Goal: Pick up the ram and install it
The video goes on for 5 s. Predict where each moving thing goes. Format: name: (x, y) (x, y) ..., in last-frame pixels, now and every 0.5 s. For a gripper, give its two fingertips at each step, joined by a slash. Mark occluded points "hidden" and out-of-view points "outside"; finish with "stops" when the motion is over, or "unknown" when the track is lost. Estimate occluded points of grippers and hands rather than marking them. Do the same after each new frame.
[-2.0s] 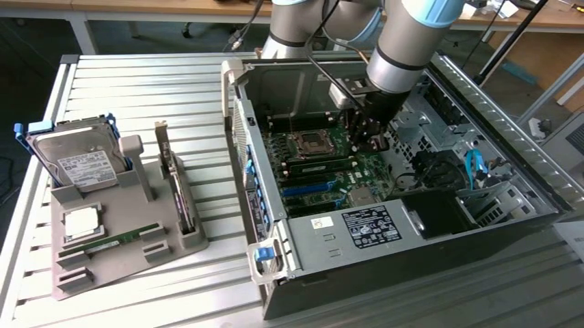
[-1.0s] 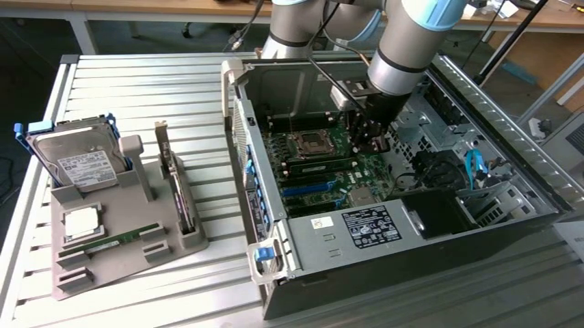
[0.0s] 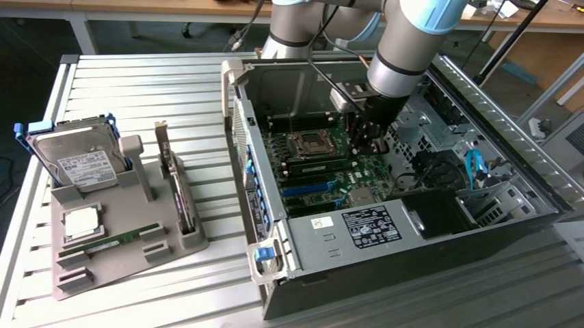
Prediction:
gripper: (357, 149)/(357, 150) (356, 150)/(356, 151) (356, 151)/(356, 152) (357, 148)/(358, 148) (356, 147)/(356, 148) (346, 149)/(346, 149) (337, 150)/(337, 150) (330, 151)/(331, 151) (328, 152)/(328, 152) stops

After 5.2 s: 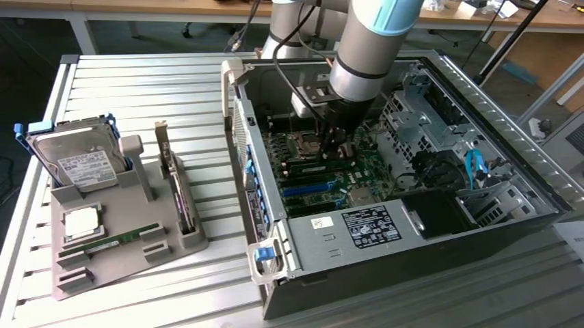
gripper: (327, 155)/(327, 155) (326, 157)/(326, 157) (328, 152)/(328, 152) (330, 146)/(330, 146) (332, 140)/(332, 140) stops

